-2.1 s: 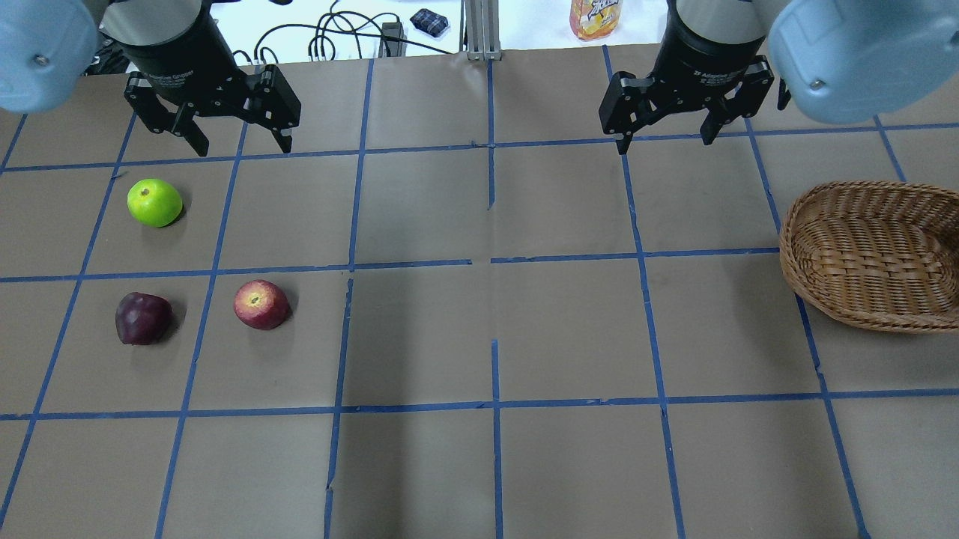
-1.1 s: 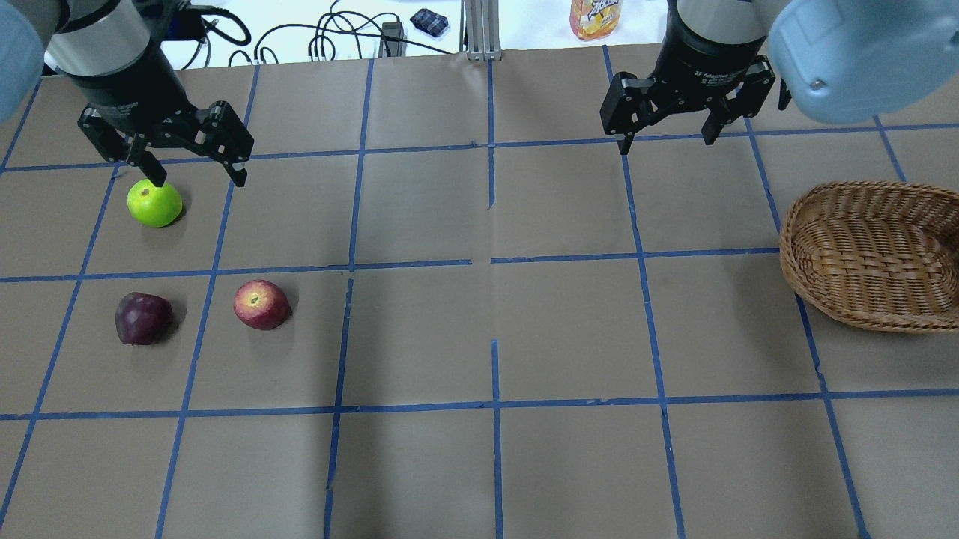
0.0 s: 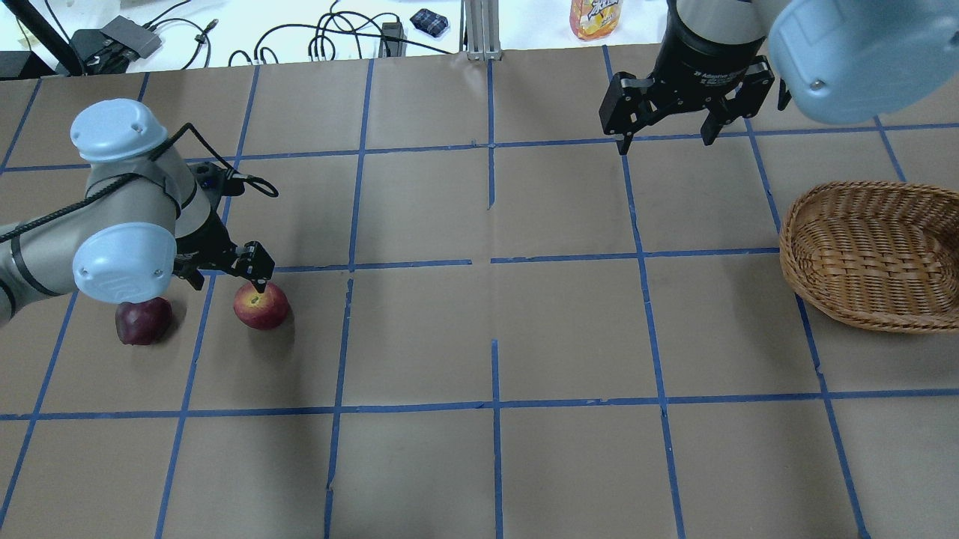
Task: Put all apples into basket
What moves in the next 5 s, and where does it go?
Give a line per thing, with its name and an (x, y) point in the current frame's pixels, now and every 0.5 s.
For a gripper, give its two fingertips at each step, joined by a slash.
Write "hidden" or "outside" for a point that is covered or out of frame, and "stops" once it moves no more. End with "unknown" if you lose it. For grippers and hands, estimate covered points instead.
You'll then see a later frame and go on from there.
red apple: (261, 304) (261, 304) (261, 304) (350, 277) (475, 238) (500, 251) (498, 239) (496, 220) stops
robot's left gripper: (204, 285)/(262, 287) (225, 297)/(279, 298) (238, 301)/(287, 302) (295, 271)/(337, 263) (451, 240)/(495, 227) (482, 252)/(525, 242) (462, 223)/(510, 212) (379, 193)/(436, 179) (199, 207)/(257, 199) (90, 253)/(142, 257) (106, 291)/(153, 300)
robot's right gripper: (623, 148)/(701, 140) (624, 148)/(701, 140) (623, 148)/(700, 140) (623, 148)/(701, 140) (624, 148)/(701, 140) (624, 148)/(701, 140) (624, 148)/(702, 139) (620, 146)/(697, 139) (539, 148)/(604, 148) (471, 177)/(525, 180) (470, 201)/(522, 202)

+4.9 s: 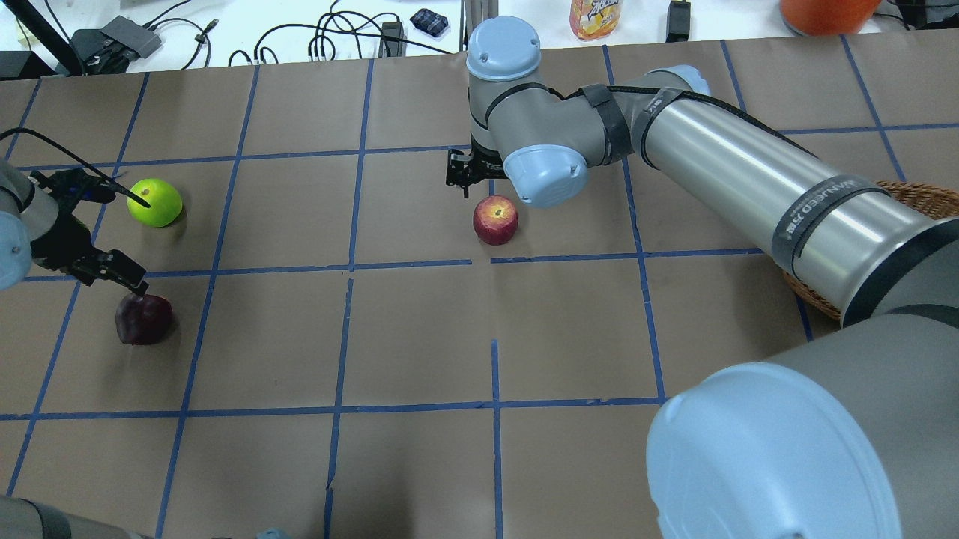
red apple: (496, 220) (496, 220) (496, 220) (556, 200) (616, 180) (772, 211) (889, 228) (917, 234) (926, 240) stops
dark purple apple: (144, 319) (144, 319) (144, 319) (214, 283) (285, 247) (427, 245) (489, 253) (510, 239) (534, 222) (537, 225) (532, 237)
robot's left gripper: (95, 280)/(144, 289) (124, 305)/(169, 313) (127, 305)/(169, 312) (123, 285)/(164, 291) (262, 242)/(306, 239) (431, 238)/(472, 225) (469, 249)/(510, 236) (445, 225)/(492, 209) (335, 204)/(382, 191) (141, 198)/(194, 203) (111, 179)/(160, 188)
robot's right gripper: (469, 193)/(522, 195) (472, 220)/(523, 221) (473, 223)/(522, 225) (479, 207)/(521, 209) (587, 183)/(633, 184) (755, 227)/(799, 217) (865, 243)/(908, 228) (920, 251)/outside (917, 257)/outside (854, 234)/(900, 210) (685, 215)/(737, 202)

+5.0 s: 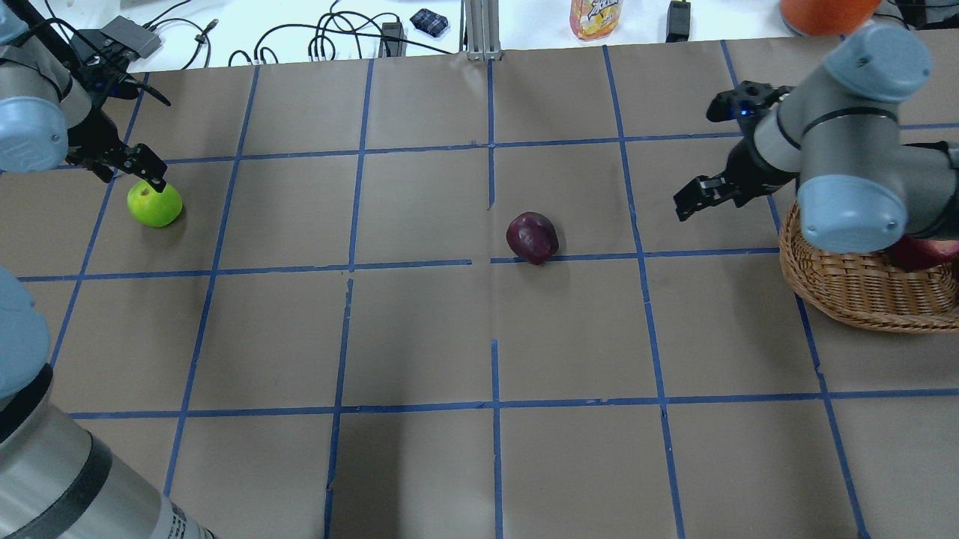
dark purple apple: (532, 237) (528, 240) (524, 243) (520, 245) (545, 234) (681, 214) (839, 217) (877, 222) (871, 233) (857, 248) (856, 250)
green apple: (154, 202) (154, 202) (154, 202) (155, 200) (178, 185) (272, 178) (387, 188) (472, 207) (489, 227) (479, 239) (478, 241)
robot's left gripper: (111, 179)/(160, 188) (115, 196)/(160, 202) (132, 203)/(175, 206) (140, 198)/(180, 201) (154, 180)/(195, 180) (248, 176)/(292, 170) (365, 193)/(410, 178) (462, 217)/(508, 201) (452, 239)/(501, 226) (439, 206)/(490, 189) (286, 143)/(349, 130)
robot's right gripper: (685, 215)/(737, 202) (561, 212)/(615, 208) (512, 233)/(562, 225) (491, 248)/(539, 239) (503, 238)/(547, 230) (648, 204)/(696, 196) (816, 226)/(860, 209) (854, 231)/(899, 213) (843, 233)/(891, 214) (752, 218)/(802, 206) (622, 198)/(678, 194)

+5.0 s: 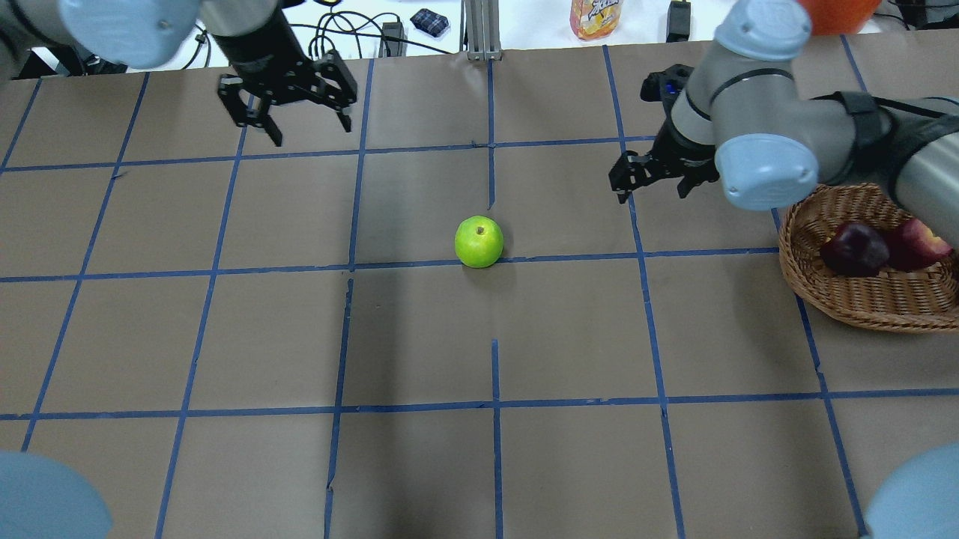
green apple: (478, 241) (478, 241) (478, 241) (483, 236) (494, 225) (644, 205) (789, 204) (890, 219) (935, 249) (949, 282) (958, 265)
robot's left gripper: (286, 143)/(349, 130) (186, 138)/(264, 132) (202, 157)/(282, 151) (189, 150)/(269, 141) (182, 158)/(262, 149) (187, 163)/(266, 154) (185, 160)/(264, 151) stops
robot's right gripper: (622, 198)/(678, 194) (507, 197)/(562, 202) (460, 219)/(512, 227) (457, 236)/(506, 243) (473, 219)/(520, 223) (618, 192)/(671, 184) (808, 207)/(860, 190) (911, 224)/(958, 206) (906, 236)/(957, 218) (904, 227)/(957, 208) (821, 208)/(886, 197)

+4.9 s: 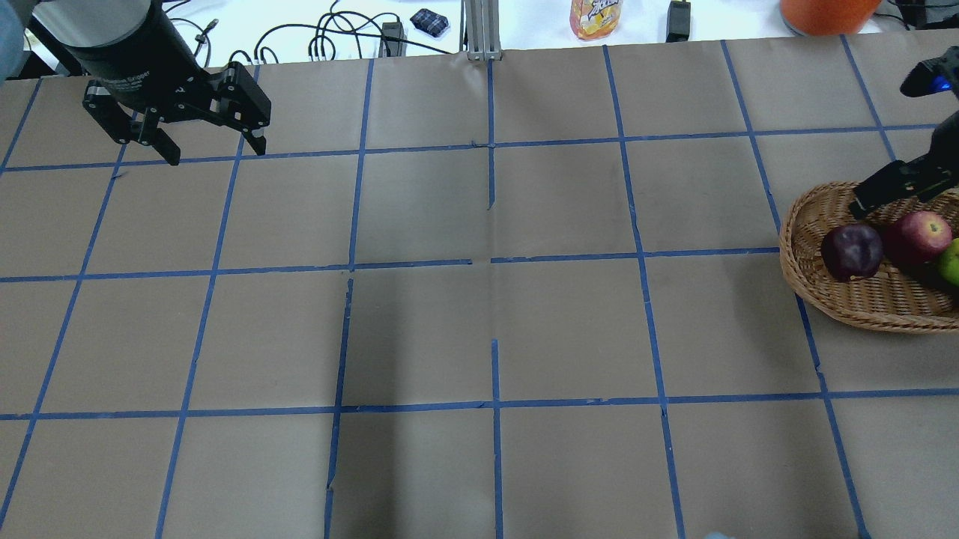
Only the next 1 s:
robot's right gripper: (855, 212)/(916, 198) (733, 192)/(807, 190) (657, 152)/(736, 156)

